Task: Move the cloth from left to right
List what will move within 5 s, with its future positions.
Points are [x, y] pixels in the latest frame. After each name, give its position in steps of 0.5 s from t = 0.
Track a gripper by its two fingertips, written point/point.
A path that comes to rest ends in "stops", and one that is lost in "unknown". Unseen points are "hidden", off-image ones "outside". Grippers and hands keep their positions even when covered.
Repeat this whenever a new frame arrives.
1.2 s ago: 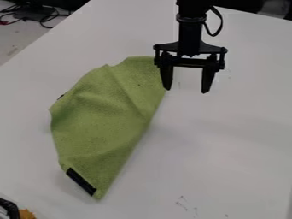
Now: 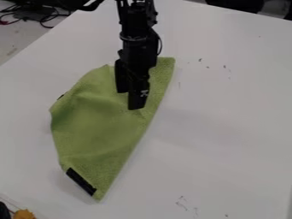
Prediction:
green cloth: [108, 119] [108, 119] [108, 119] [117, 122] [137, 124] [157, 125] [177, 134] [198, 144] [180, 158] [165, 161] [165, 161]
black robot gripper: [122, 92]/[136, 109] [113, 102]/[119, 121] [108, 109]/[112, 130] [116, 111]/[128, 132] [133, 113]/[152, 130] [152, 114]/[177, 126] [169, 124]/[198, 135] [186, 136]/[217, 148] [167, 149]/[198, 163] [147, 129]/[180, 144] [144, 92]/[174, 106]

